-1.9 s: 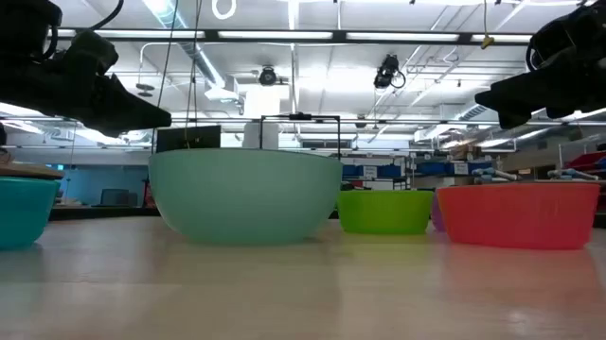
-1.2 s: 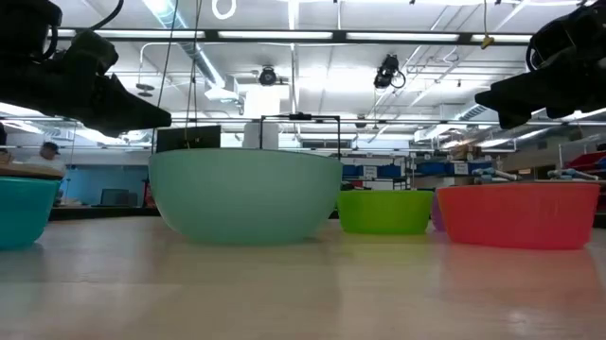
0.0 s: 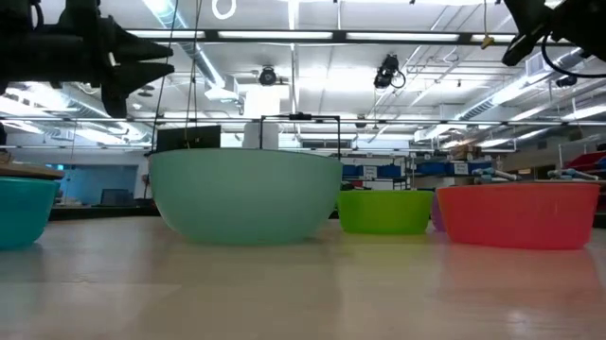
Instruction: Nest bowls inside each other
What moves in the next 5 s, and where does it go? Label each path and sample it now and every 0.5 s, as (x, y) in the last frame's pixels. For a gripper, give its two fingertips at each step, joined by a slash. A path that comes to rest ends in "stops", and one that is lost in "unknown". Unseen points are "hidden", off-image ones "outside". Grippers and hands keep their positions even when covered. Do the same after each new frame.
dark gray-teal bowl: hidden hidden hidden hidden hidden hidden hidden hidden (314, 179) (295, 111) (284, 114)
robot's left gripper: (173, 65)/(172, 50) (173, 61)/(170, 42) (173, 58)/(170, 39) (181, 61)/(181, 43) (196, 34)/(204, 32) (155, 60)/(164, 59) (177, 75)/(185, 75) (185, 77)/(193, 78) (183, 77)/(191, 78) (189, 76)/(197, 76) (188, 77)/(196, 76)
robot's right gripper: outside outside outside (465, 18)/(464, 31) (366, 93)/(373, 93) (347, 146)/(355, 151) (332, 174)/(344, 179) (325, 197)/(338, 201) (336, 164)/(336, 164) (312, 86)/(312, 86) (292, 145)/(294, 148)

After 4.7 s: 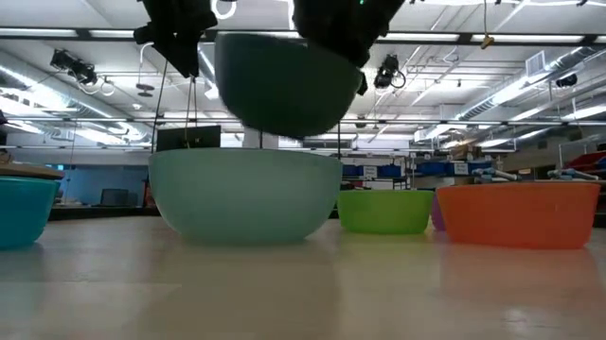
large mint green bowl: (245, 196) (259, 196) (273, 196) (273, 196) (273, 196) (274, 196) (276, 196) (276, 196) (276, 196) (276, 196) (281, 196)
dark gray-teal bowl: (288, 84) (281, 134) (275, 184) (275, 184) (275, 184) (275, 184) (276, 183) (276, 183) (276, 183) (276, 183) (281, 182)
robot's right gripper: (299, 109)/(299, 109) (289, 129)/(295, 136) (272, 129)/(284, 137) (261, 176)/(275, 187) (262, 176)/(268, 180) (263, 177)/(264, 177) (262, 175)/(262, 175) (257, 171)/(257, 171) (264, 180)/(272, 185) (267, 181)/(274, 185) (278, 133)/(278, 133)

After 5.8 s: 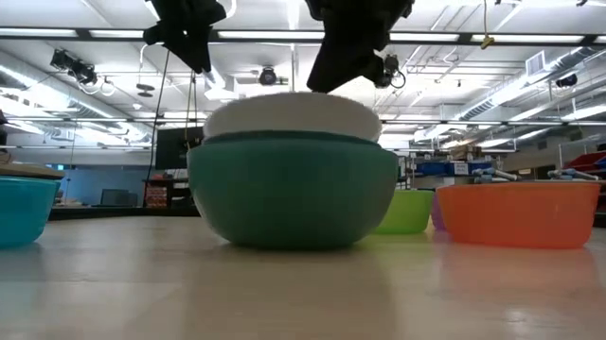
white bowl: (293, 144) (282, 151) (282, 151) (296, 145) stops
translucent yellow bowl: hidden hidden hidden hidden hidden hidden hidden hidden hidden (384, 163) (346, 79)
robot's left gripper: (200, 72)/(208, 71) (192, 76)/(200, 75) (207, 64)/(215, 61) (208, 60)/(215, 57) (201, 60)/(208, 57) (180, 57)/(186, 53) (182, 52)/(188, 49) (188, 49)/(195, 46) (189, 48)/(196, 45) stops
robot's right gripper: (311, 88)/(315, 94) (385, 118)/(391, 115) (280, 81)/(289, 92) (266, 91)/(275, 105) (411, 84)/(417, 86) (480, 163)/(488, 163) (476, 180)/(485, 178) (383, 183)/(393, 187) (390, 203)/(396, 205) (352, 143)/(352, 143) (340, 28)/(340, 28)

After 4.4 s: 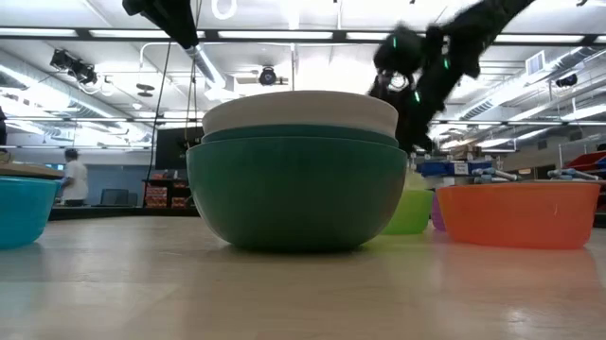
translucent yellow bowl: (391, 179) (354, 96) hidden hidden hidden hidden hidden hidden hidden hidden hidden
lime green bowl: (384, 212) (384, 212) (384, 212) (384, 212) (384, 211) (383, 210) (383, 209) (357, 159) (324, 97) hidden hidden
robot's right gripper: (370, 170)/(370, 170) (342, 47)/(342, 47) (340, 31)/(337, 41) (348, 107)/(352, 115) (369, 167)/(378, 175) (387, 193)/(393, 196) (387, 212)/(387, 212) (343, 93)/(343, 93) (318, 79)/(318, 85) (311, 74)/(316, 86) (310, 118)/(314, 126)

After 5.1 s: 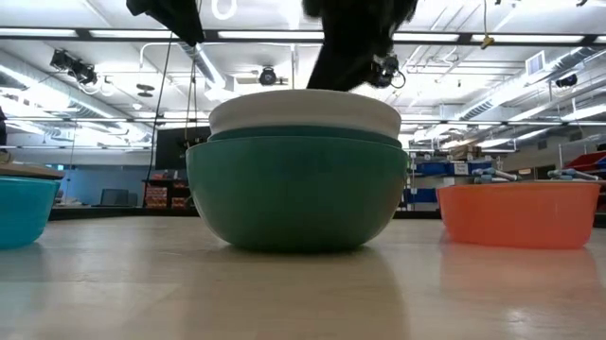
red-orange bowl: (518, 215) (518, 215) (518, 215) (529, 216) (548, 216) (529, 134) (376, 58) hidden hidden hidden hidden
robot's right gripper: (309, 97)/(313, 105) (443, 124)/(447, 124) (536, 157)/(534, 163) (553, 176)/(551, 181) (553, 215)/(549, 214) (521, 159)/(521, 159) (356, 78)/(356, 78) (329, 104)/(331, 112) (306, 74)/(312, 86) (314, 106)/(320, 114) (401, 90)/(404, 91)

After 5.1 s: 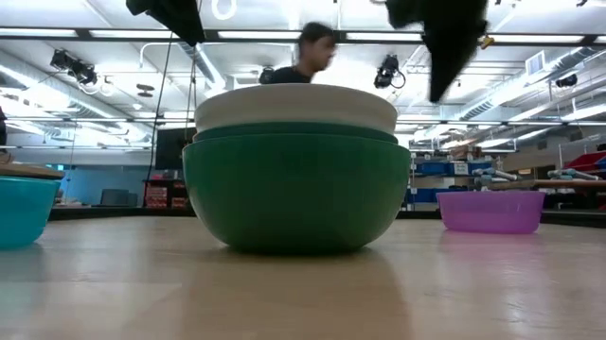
translucent purple bowl: (490, 212) (490, 212) (492, 212) (411, 135) (345, 71) (307, 104) hidden hidden hidden hidden hidden
robot's left gripper: (195, 45)/(203, 42) (195, 45)/(203, 42) (195, 45)/(203, 42) (195, 44)/(203, 42) (195, 44)/(203, 42) (195, 44)/(203, 42) (196, 43)/(204, 41) (192, 44)/(199, 39) (57, 47)/(47, 30) (11, 158)/outside outside
robot's right gripper: (431, 102)/(434, 103) (475, 176)/(478, 176) (486, 227)/(488, 225) (405, 130)/(405, 130) (334, 13)/(334, 13) (337, 17)/(334, 38) outside (226, 3)/(229, 20) (371, 48)/(373, 48) (445, 12)/(448, 15) (460, 55)/(463, 56)

